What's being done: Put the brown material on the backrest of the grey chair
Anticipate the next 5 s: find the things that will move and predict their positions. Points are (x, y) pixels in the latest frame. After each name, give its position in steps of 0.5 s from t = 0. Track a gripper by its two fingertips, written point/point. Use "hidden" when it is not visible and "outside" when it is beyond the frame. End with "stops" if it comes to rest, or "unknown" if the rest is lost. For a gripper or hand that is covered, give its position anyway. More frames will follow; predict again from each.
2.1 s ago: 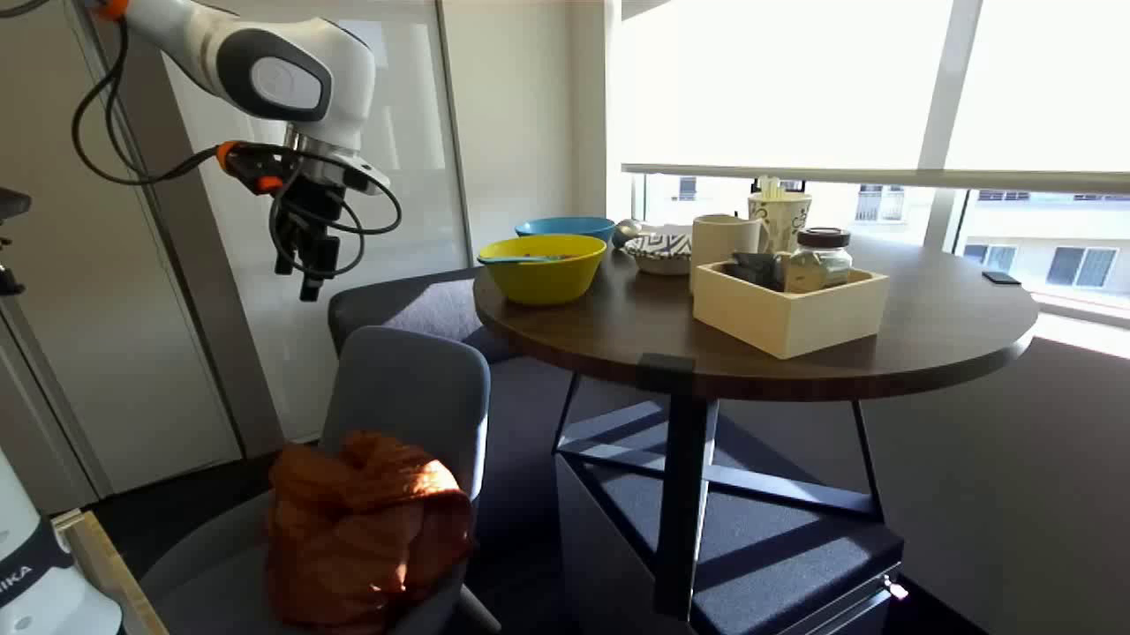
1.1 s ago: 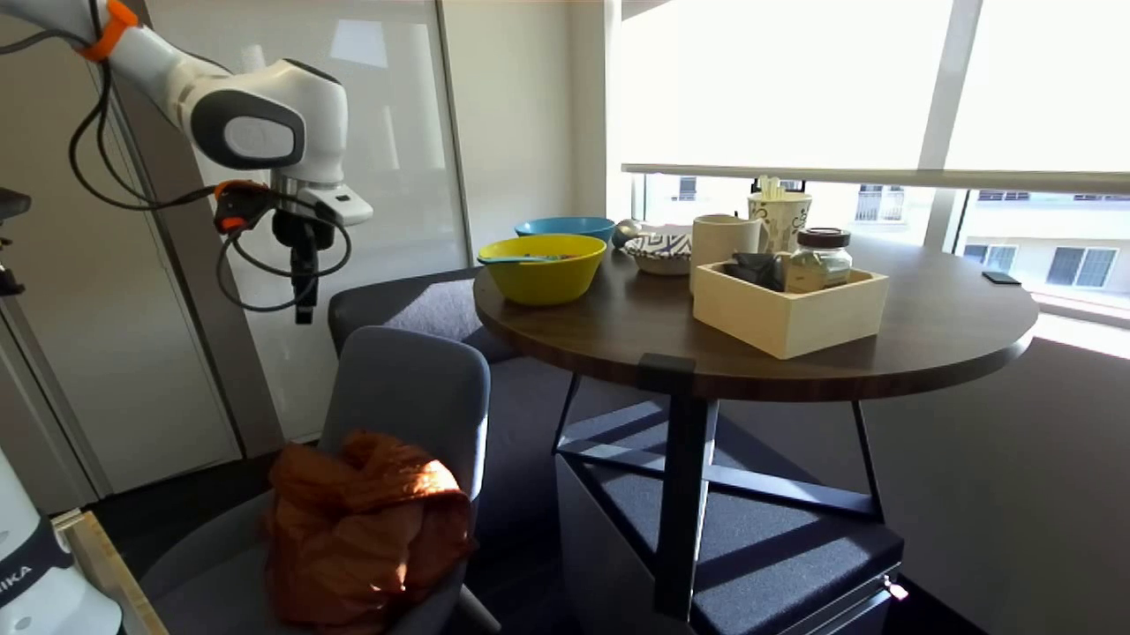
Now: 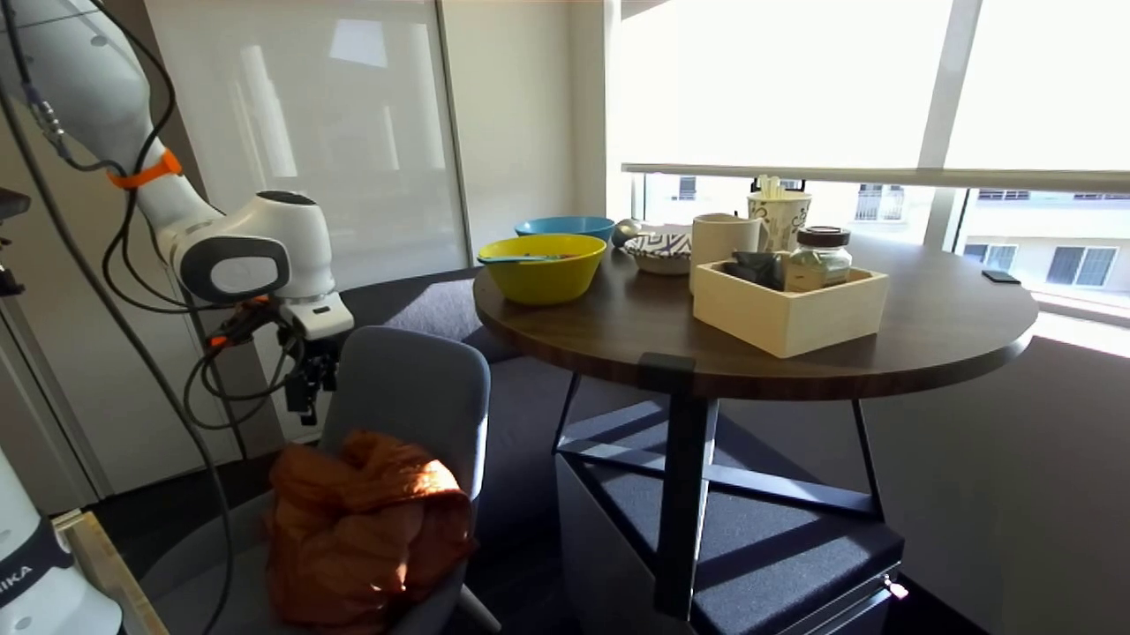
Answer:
brown cloth: (364, 527) (364, 527) (364, 527) (364, 527) (364, 527) (364, 527) (364, 527) (364, 527) (359, 527) (347, 527) (338, 516)
gripper: (311, 422)/(330, 391) (349, 383)/(367, 350) (363, 420)/(375, 385) (363, 460)/(372, 422) (387, 481)/(397, 444) (401, 497)/(413, 464) (424, 509)/(437, 475) (437, 505)/(443, 491) (438, 483)/(438, 482) (369, 428)/(369, 427) (305, 389)/(305, 388)

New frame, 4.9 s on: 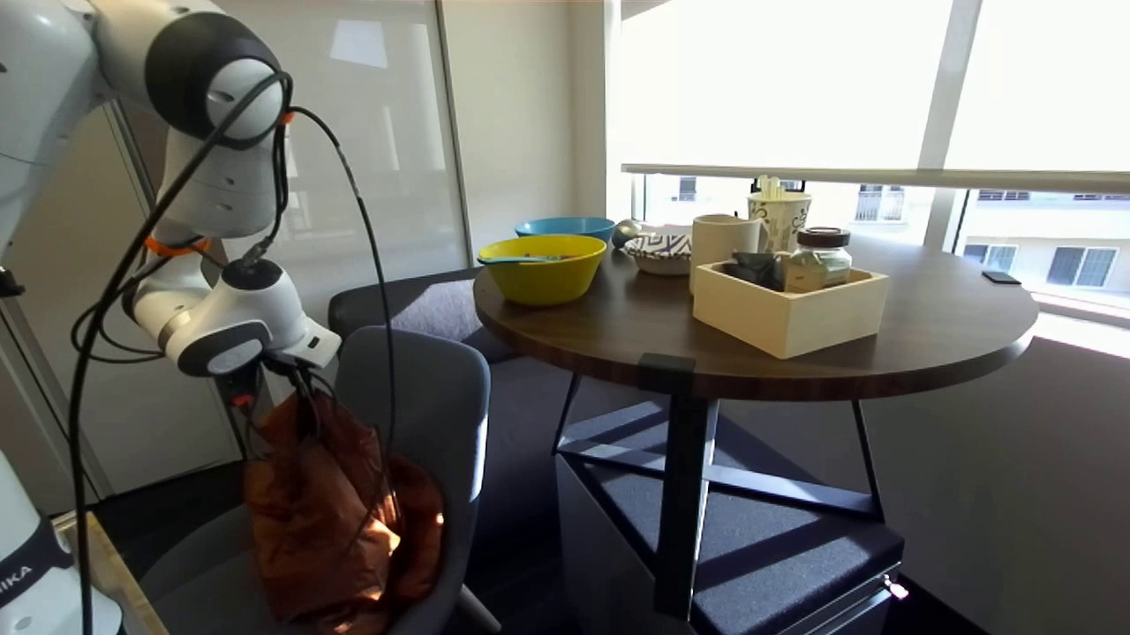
brown cloth: (337, 517) (341, 508) (346, 501) (364, 458) (402, 375) (419, 325) (427, 291) (440, 229) (432, 177) (414, 137) (413, 134)
gripper: (309, 393)/(308, 392) (324, 354)/(324, 354) (332, 343)/(332, 342) (383, 254)/(382, 253) (387, 145)/(386, 145) (386, 103)/(385, 103) (407, 58)/(406, 59) outside outside outside outside

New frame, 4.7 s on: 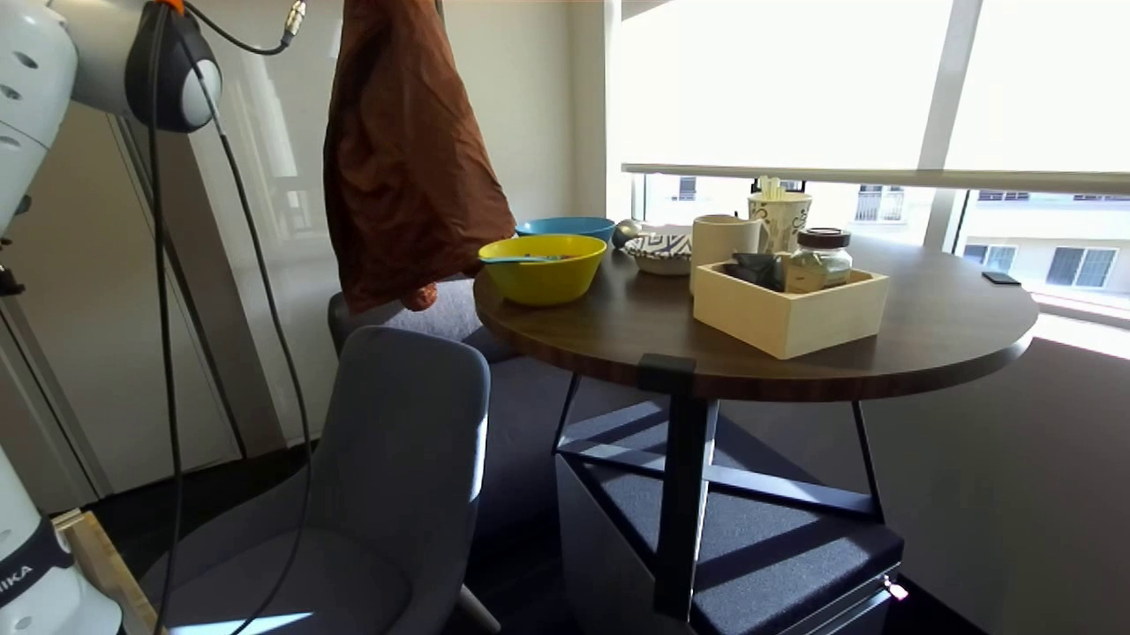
brown cloth: (408, 123) (418, 143) (429, 166) (448, 195) (452, 213) (453, 229) (456, 253) (460, 279) (456, 299) (441, 331) (430, 382)
gripper: outside outside outside outside outside outside (440, 19)/(440, 20) (453, 55)/(453, 56) (431, 75)/(431, 76) (420, 96)/(420, 97) (390, 193)/(390, 194)

